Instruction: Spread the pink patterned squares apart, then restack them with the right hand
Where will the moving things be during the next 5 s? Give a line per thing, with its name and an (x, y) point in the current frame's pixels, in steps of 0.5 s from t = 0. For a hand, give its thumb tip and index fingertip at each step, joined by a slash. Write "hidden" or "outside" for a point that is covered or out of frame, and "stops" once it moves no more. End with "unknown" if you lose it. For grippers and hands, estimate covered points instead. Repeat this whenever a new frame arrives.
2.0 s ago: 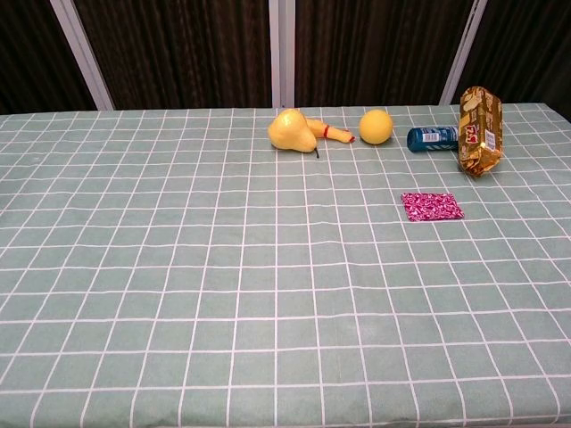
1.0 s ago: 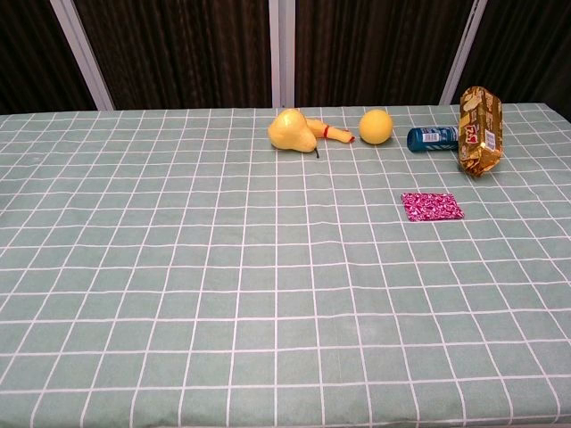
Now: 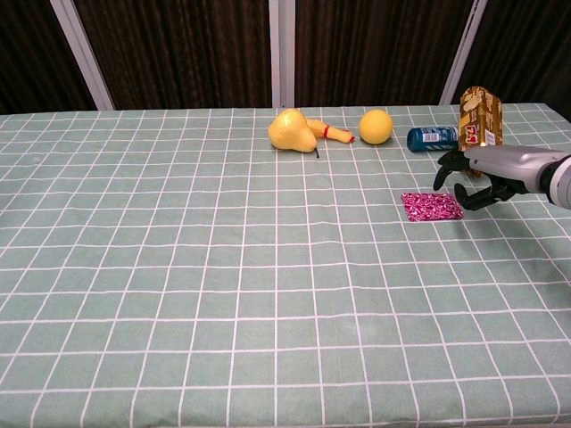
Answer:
pink patterned card: (432, 207) (433, 208) (443, 222) (443, 222) (443, 223) (443, 223) (447, 226) (451, 244) stops
pink patterned card: (432, 206) (433, 208) (452, 235) (452, 235) (454, 236) (454, 236) (455, 242) (455, 266) (457, 284) (470, 294) (470, 294)
right robot hand: (458, 185)/(436, 188) (451, 199)/(431, 204) (482, 227)/(456, 232) (476, 221)/(453, 225) (492, 245)/(467, 249) (471, 210)/(448, 214) (471, 224)/(448, 226) (475, 245)/(448, 247) (471, 262)/(443, 265) (488, 265)/(459, 260) (490, 238)/(464, 202)

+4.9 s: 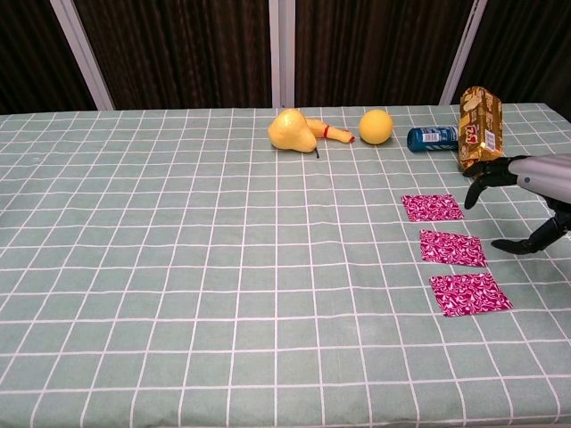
pink patterned card: (432, 208) (432, 208) (432, 208) (432, 204) (429, 207) (428, 206) (428, 206) (432, 207) (449, 214) (463, 253) (465, 283)
right robot hand: (493, 243)/(467, 207) (475, 218)/(450, 185) (442, 218)/(421, 188) (436, 220)/(418, 188) (439, 218)/(420, 190) (434, 221)/(417, 192) (433, 222)/(418, 191) (437, 222)/(422, 193) (457, 230)/(439, 198) (472, 272)/(453, 235) (474, 303)/(455, 262)

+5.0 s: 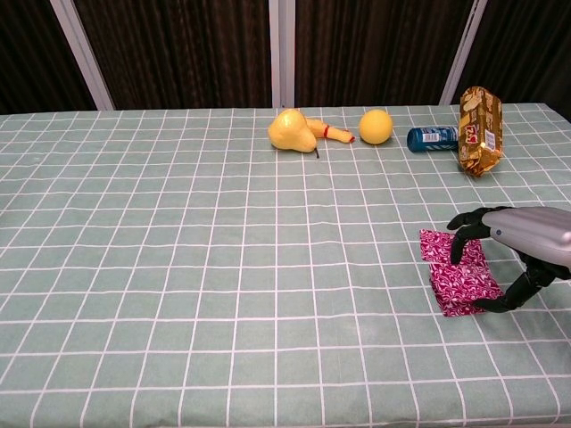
pink patterned card: (452, 248) (452, 248) (452, 248) (452, 248) (452, 248) (453, 248) (453, 241) (456, 252) (464, 291) stops
right robot hand: (474, 303)/(455, 262) (478, 310)/(457, 269) (474, 311)/(449, 268) (465, 282)/(446, 240) (458, 265)/(443, 225) (454, 267)/(441, 229) (456, 258)/(444, 223) (465, 268)/(445, 233) (476, 310)/(445, 272) (479, 311)/(448, 270) (500, 273)/(474, 228)

